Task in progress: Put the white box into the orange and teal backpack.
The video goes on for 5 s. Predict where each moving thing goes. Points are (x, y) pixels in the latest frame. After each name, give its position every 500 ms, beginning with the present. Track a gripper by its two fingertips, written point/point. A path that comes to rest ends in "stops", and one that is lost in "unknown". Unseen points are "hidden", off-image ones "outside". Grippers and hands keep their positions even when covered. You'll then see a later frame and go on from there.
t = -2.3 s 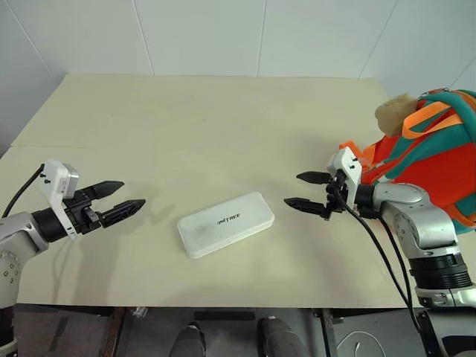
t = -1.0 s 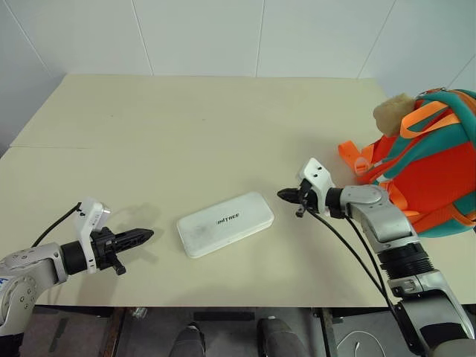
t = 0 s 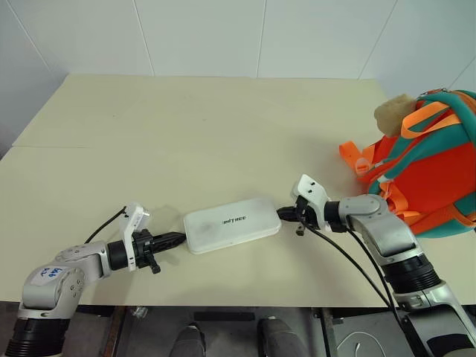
white box: (232, 225) (232, 230) (234, 235) (235, 239) (235, 239) (235, 239) (234, 238) (234, 237) (234, 233) (234, 216) (238, 187)
tan plush zipper charm: (396, 115) (398, 115) (401, 117) (403, 118) (403, 118) (403, 118) (406, 118) (408, 119) stops
left gripper: (186, 237)/(184, 235) (179, 229)/(177, 228) (172, 221)/(169, 219) (169, 214)/(163, 212) (175, 216)/(166, 220) (182, 220)/(175, 233) (198, 222)/(191, 235) (205, 224)/(199, 233) (205, 222)/(200, 229) (205, 205)/(201, 212) (206, 179)/(202, 186)
right gripper: (276, 213)/(277, 210) (282, 221)/(283, 218) (288, 227)/(289, 222) (292, 233)/(295, 222) (289, 234)/(297, 211) (285, 234)/(295, 208) (282, 234)/(291, 208) (282, 232)/(291, 207) (301, 221)/(315, 199) (342, 201)/(368, 186) (381, 180)/(417, 176)

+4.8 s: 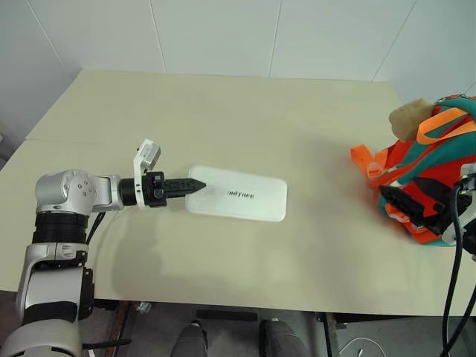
white box: (237, 193) (240, 178) (231, 161) (204, 133) (170, 121) (156, 117) (144, 116) (146, 117) (177, 134) (190, 125) (189, 123)
orange and teal backpack: (434, 171) (434, 171) (430, 165) (368, 143) (312, 149) (297, 157) (296, 164) (299, 167) (302, 166) (306, 165) (305, 163)
tan plush zipper charm: (411, 119) (411, 119) (404, 113) (317, 100) (249, 129) (233, 150) (238, 163) (244, 171) (253, 172) (256, 168) (253, 165)
left gripper: (206, 184)/(202, 191) (206, 171)/(202, 178) (197, 157)/(194, 164) (172, 133)/(171, 142) (138, 122)/(139, 133) (121, 121)/(122, 132) (103, 122)/(104, 132) (100, 125)/(100, 131) (133, 143)/(129, 136) (148, 136)/(143, 122) (149, 130)/(146, 115)
right gripper: (379, 187)/(413, 179) (384, 170)/(423, 170) (378, 135)/(394, 141) (299, 112)/(306, 116) (255, 145)/(263, 145) (254, 172)/(262, 170) (269, 195)/(276, 191) (278, 207)/(285, 202) stops

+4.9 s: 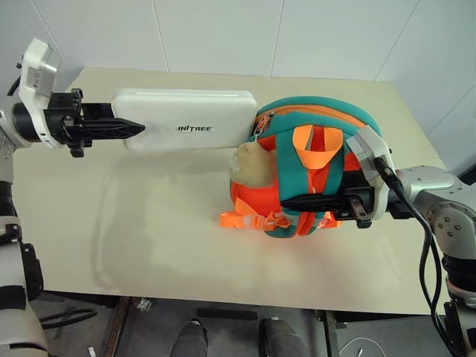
white box: (186, 120) (203, 133) hidden hidden hidden hidden hidden hidden hidden hidden hidden
orange and teal backpack: (305, 163) (306, 164) (303, 164) (301, 163) (298, 163) (300, 162) (302, 161) (298, 163) (292, 166) stops
tan plush zipper charm: (254, 165) (248, 167) (244, 168) (241, 169) (237, 168) (242, 165) (250, 160) (231, 155) (198, 145) (195, 156) (198, 169)
left gripper: (146, 128)/(142, 113) (164, 138)/(160, 122) (197, 150)/(196, 133) (234, 157)/(236, 141) (239, 159)/(242, 140) (212, 174)/(205, 146) (241, 172)/(234, 156) (219, 162)/(216, 153) (181, 148)/(177, 141) (181, 160)/(177, 152) (187, 173)/(181, 163)
right gripper: (280, 204)/(286, 199) (280, 203)/(286, 199) (277, 202)/(284, 198) (273, 200)/(280, 196) (270, 199)/(277, 196) (269, 199)/(276, 195) (267, 197)/(275, 194) (267, 200)/(275, 196) (268, 205)/(275, 201) (269, 209)/(278, 201) (271, 214)/(282, 200)

